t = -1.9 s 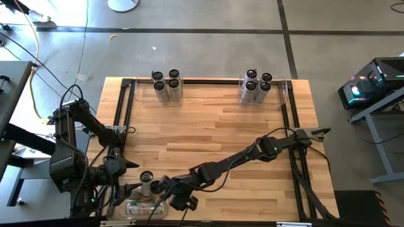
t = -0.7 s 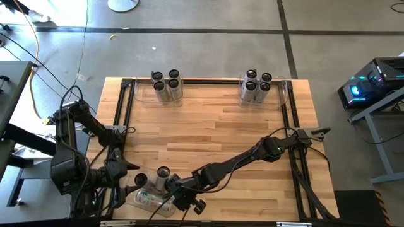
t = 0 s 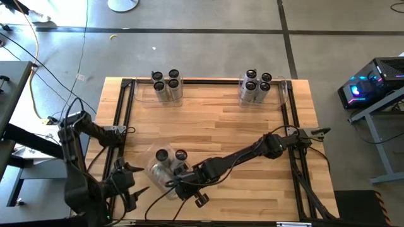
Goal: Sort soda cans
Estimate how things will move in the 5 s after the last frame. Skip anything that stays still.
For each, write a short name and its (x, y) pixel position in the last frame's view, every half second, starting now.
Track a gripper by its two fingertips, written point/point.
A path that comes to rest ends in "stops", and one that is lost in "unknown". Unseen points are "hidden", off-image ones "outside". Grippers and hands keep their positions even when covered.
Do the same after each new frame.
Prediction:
robot's left gripper: (145, 169)/(150, 186) (145, 177)/(152, 193) (146, 175)/(154, 190) (146, 175)/(154, 190) (146, 176)/(153, 190) (142, 176)/(150, 190) (143, 176)/(151, 191) (146, 178)/(153, 193) (160, 169)/(166, 180) (169, 162)/(170, 164) (152, 164)/(152, 164)
robot's right gripper: (186, 190)/(186, 189) (188, 187)/(188, 186) (188, 189)/(187, 188) (192, 193)/(188, 185) (199, 196)/(194, 188) (185, 146)/(185, 144) (177, 156)/(177, 155) (171, 163)/(171, 162) (180, 167)/(180, 166) (204, 179)/(204, 178) (212, 183)/(212, 181)

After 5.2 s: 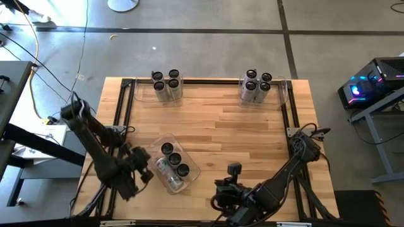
robot's left gripper: (150, 155)/(151, 156) (160, 168)/(158, 178) (165, 160)/(160, 170) (167, 158)/(161, 166) (162, 159)/(159, 169) (165, 156)/(163, 166) (165, 157)/(164, 167) (158, 153)/(161, 162) (163, 153)/(166, 163) (163, 153)/(163, 165) (160, 152)/(161, 163)
robot's right gripper: (216, 182)/(216, 181) (235, 204)/(235, 203) (237, 208)/(237, 207) (234, 205)/(234, 203) (234, 205)/(234, 204) (237, 209)/(237, 208) (238, 211)/(238, 209) stops

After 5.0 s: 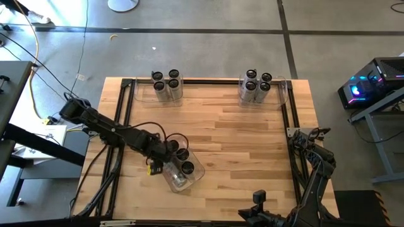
robot's left gripper: (160, 152)/(161, 163) (166, 154)/(166, 163) (163, 150)/(162, 161) (166, 150)/(166, 161) (163, 147)/(163, 158) (168, 152)/(167, 161) (170, 155)/(165, 163) (169, 146)/(164, 156) (161, 140)/(157, 151) (166, 163)/(162, 172) (175, 162)/(171, 169)

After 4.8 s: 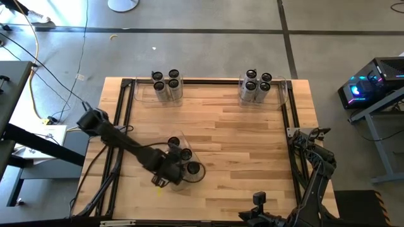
robot's left gripper: (176, 162)/(172, 169) (177, 161)/(169, 170) (175, 158)/(168, 168) (169, 155)/(166, 167) (174, 135)/(174, 149) (176, 134)/(176, 149) (177, 138)/(176, 152) (178, 131)/(179, 146) (175, 135)/(175, 150) (180, 136)/(180, 150) (176, 130)/(177, 141)

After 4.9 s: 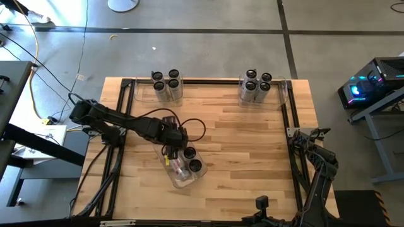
silver soda can with dark top: (178, 144) (177, 139) (177, 137) stops
robot's left gripper: (177, 132)/(177, 143) (175, 130)/(176, 143) (173, 125)/(175, 139) (159, 127)/(164, 141) (163, 132)/(168, 146) (161, 138)/(167, 151) (167, 145)/(173, 158) (168, 142)/(175, 155) stops
robot's right gripper: (242, 220)/(242, 219) (242, 220)/(242, 219) (230, 207)/(230, 201) (209, 170)/(213, 157) (182, 152)/(181, 139) (182, 159)/(180, 146) (182, 158)/(181, 145) (184, 154)/(185, 141) (186, 154)/(187, 143) (186, 155)/(186, 145) (181, 147)/(181, 136)

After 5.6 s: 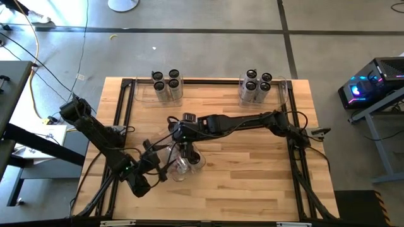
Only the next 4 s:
silver soda can with dark top: (182, 146) (181, 144) (181, 144) (182, 143) (184, 144) (187, 146) (189, 147) stops
robot's left gripper: (170, 146)/(176, 159) (163, 149)/(169, 163) (164, 144)/(161, 157) (171, 139)/(165, 150) (174, 143)/(168, 152) (176, 145)/(169, 154) (176, 146)/(171, 153) (178, 149)/(171, 157) (178, 150)/(172, 157)
robot's right gripper: (178, 144)/(179, 131) (190, 153)/(191, 138) (217, 162)/(221, 149) (227, 170)/(233, 157) (227, 170)/(233, 157) (227, 171)/(233, 158) (227, 171)/(233, 158) stops

